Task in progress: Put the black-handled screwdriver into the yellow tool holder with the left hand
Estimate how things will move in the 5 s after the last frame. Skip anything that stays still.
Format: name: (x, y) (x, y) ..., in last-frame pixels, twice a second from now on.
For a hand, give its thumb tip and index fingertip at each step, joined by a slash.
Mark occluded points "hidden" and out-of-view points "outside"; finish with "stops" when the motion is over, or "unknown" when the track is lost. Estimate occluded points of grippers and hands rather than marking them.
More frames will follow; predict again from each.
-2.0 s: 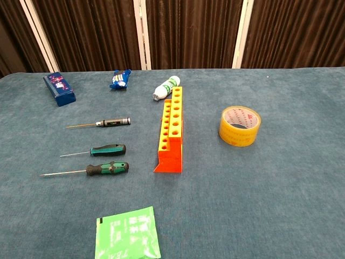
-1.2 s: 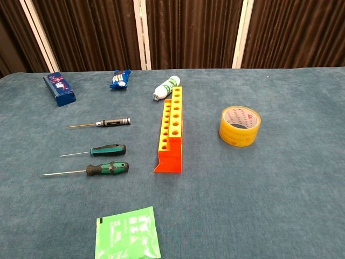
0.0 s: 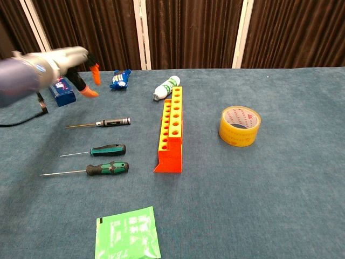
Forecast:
black-handled screwdriver: (100, 124) (100, 124) (100, 124) (101, 123) (111, 113) (144, 72) (176, 37) (184, 44) (179, 49) (181, 55) (181, 58)
left robot hand: (97, 95)/(98, 84) (115, 113)/(115, 102) (119, 122)/(119, 111) (124, 126)/(123, 116) (132, 113)/(132, 104) (159, 58)/(157, 51) (186, 7)/(180, 0) (190, 12)/(184, 2) (184, 18)/(179, 9) (185, 26)/(180, 18) (186, 31)/(180, 22)

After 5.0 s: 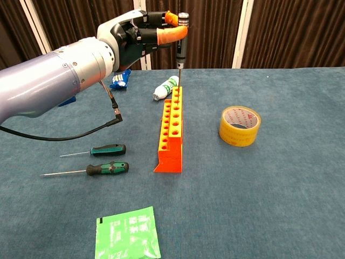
black-handled screwdriver: (181, 58) (181, 68) (179, 81) (178, 92) (177, 99) (177, 101) stops
left robot hand: (186, 31)/(180, 22) (186, 42)/(181, 34) (186, 57)/(180, 48) (184, 71)/(180, 61) (184, 79)/(180, 68) (184, 81)/(180, 71) (183, 82)/(179, 71) (184, 85)/(180, 74) (181, 87)/(181, 66) (177, 69)/(179, 34) (141, 51)/(152, 0)

